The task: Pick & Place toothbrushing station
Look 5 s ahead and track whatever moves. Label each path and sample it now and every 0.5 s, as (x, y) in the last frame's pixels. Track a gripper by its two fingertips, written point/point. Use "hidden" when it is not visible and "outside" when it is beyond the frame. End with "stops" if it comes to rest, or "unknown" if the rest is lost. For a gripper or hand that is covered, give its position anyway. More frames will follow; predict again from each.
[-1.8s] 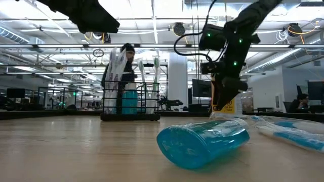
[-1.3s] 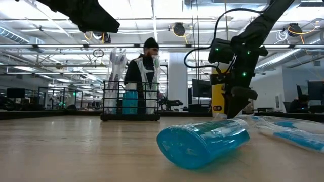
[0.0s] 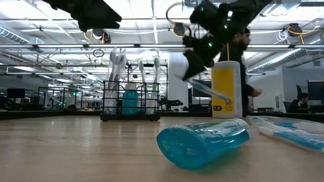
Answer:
wrapped blue toothbrush: (204, 89) (176, 49) (166, 48) (162, 57) (157, 66) (154, 75) (152, 83) stops
robot's left gripper: (121, 25)/(122, 18) (118, 20)/(118, 12) (120, 11)/(119, 1) (120, 9)/(120, 0) stops
robot's right gripper: (186, 81)/(186, 81) (165, 29)/(166, 29) (167, 34)/(167, 34) (162, 41)/(162, 41) (158, 45)/(158, 45) (155, 55)/(155, 55) (153, 64)/(156, 66) (157, 39)/(161, 42) (151, 50)/(155, 52) (152, 60)/(156, 62) (158, 51)/(162, 52)

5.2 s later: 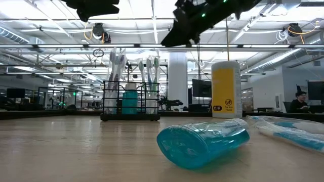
wrapped blue toothbrush: (288, 124) (288, 124) (288, 124) (288, 124) (279, 116) (234, 82) (190, 34) (158, 29) (149, 51) (149, 68) (149, 76)
robot's right gripper: (162, 44)/(166, 46) (185, 36)/(187, 43) (246, 72)/(252, 75) (261, 113)/(269, 114) (263, 124)/(267, 125) (218, 88)/(218, 88) (179, 12)/(180, 12) (161, 10)/(161, 10) (150, 33)/(151, 33) (150, 51)/(150, 51) (152, 56)/(152, 56)

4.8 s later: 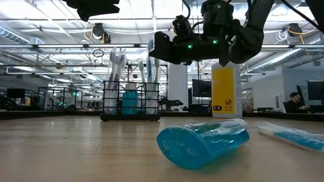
wrapped blue toothbrush: (149, 74) (149, 79) (150, 82) stops
wrapped blue and white toothbrush: (294, 137) (294, 137) (294, 137) (294, 137) (294, 137) (294, 137) (294, 137) (294, 137) (294, 137) (292, 138) (305, 143)
robot's left gripper: (120, 9)/outside (120, 9)/outside (120, 9)/outside (120, 9)/outside (120, 9)/(119, 0) (120, 10)/outside (119, 9)/outside (120, 12)/outside (126, 18)/(126, 3) (127, 15)/(126, 0) (127, 15)/(126, 1)
robot's right gripper: (152, 54)/(152, 54) (152, 66)/(152, 66) (152, 71)/(152, 71) (150, 72)/(154, 73) (147, 51)/(153, 54) (163, 48)/(167, 52) (203, 60)/(204, 74) (293, 56)/(263, 69) outside/(290, 100) (311, 150)/(266, 135) (294, 137)/(292, 137)

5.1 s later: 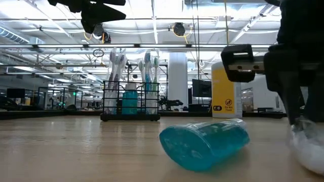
wrapped blue and white toothbrush: (308, 144) (208, 17) (169, 10) (165, 10) (162, 10) (162, 12) (158, 16) (139, 22) (104, 29) (101, 42) (102, 55)
robot's left gripper: (126, 15)/(125, 1) (127, 14)/(125, 3) outside outside outside outside outside (147, 10)/(147, 9) (105, 14)/(105, 14) (87, 32)/(88, 31) (104, 37)/(104, 37)
robot's right gripper: (298, 129)/(295, 129) outside outside outside outside outside (157, 4)/(158, 6) (159, 21)/(163, 27) (161, 28)/(164, 34) (161, 28)/(164, 35) (161, 32)/(165, 38)

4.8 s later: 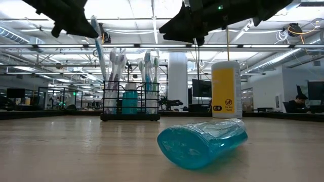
wrapped blue and white toothbrush: (100, 49) (105, 64) (109, 77) (109, 81) stops
blue mouthwash bottle: (202, 143) (202, 143) (202, 143) (202, 143) (202, 143) (202, 143) (202, 143) (202, 143) (202, 143) (199, 142) (183, 114)
robot's left gripper: (98, 37)/(98, 36) (109, 44)/(109, 44) (113, 66)/(113, 66) (113, 72)/(116, 70) (109, 57)/(113, 53) (106, 35)/(108, 28) (125, 11)/outside stops
robot's right gripper: (161, 31)/(164, 37) (161, 32)/(165, 38) (161, 32)/(165, 38) (161, 33)/(165, 38) (161, 34)/(165, 40) (163, 40)/(167, 46) (177, 35)/(173, 46) (232, 93)/(201, 103) (251, 120)/(213, 124) (250, 141)/(216, 142) (236, 123)/(218, 124)

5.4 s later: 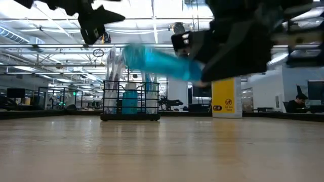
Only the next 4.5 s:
blue mouthwash bottle: (165, 63) (149, 83) (144, 91) (140, 85) (141, 80) (147, 58) (151, 21) (151, 10) (151, 4) (150, 4)
robot's left gripper: (124, 16)/outside (137, 55)/(133, 31) (136, 106)/(134, 82) (138, 101)/(136, 88) (140, 98)/(139, 91) (153, 85)/(153, 78) (157, 21)/(156, 16) (158, 23)/(158, 19) (159, 16)/(159, 11) (159, 17)/(159, 12)
robot's right gripper: (200, 75)/(185, 75) (177, 93)/(167, 88) (168, 95)/(161, 89) (160, 88)/(154, 81) (160, 87)/(153, 81) (187, 68)/(182, 66) (169, 19)/(169, 25) outside/(152, 12) outside/(151, 9) outside/(151, 5)

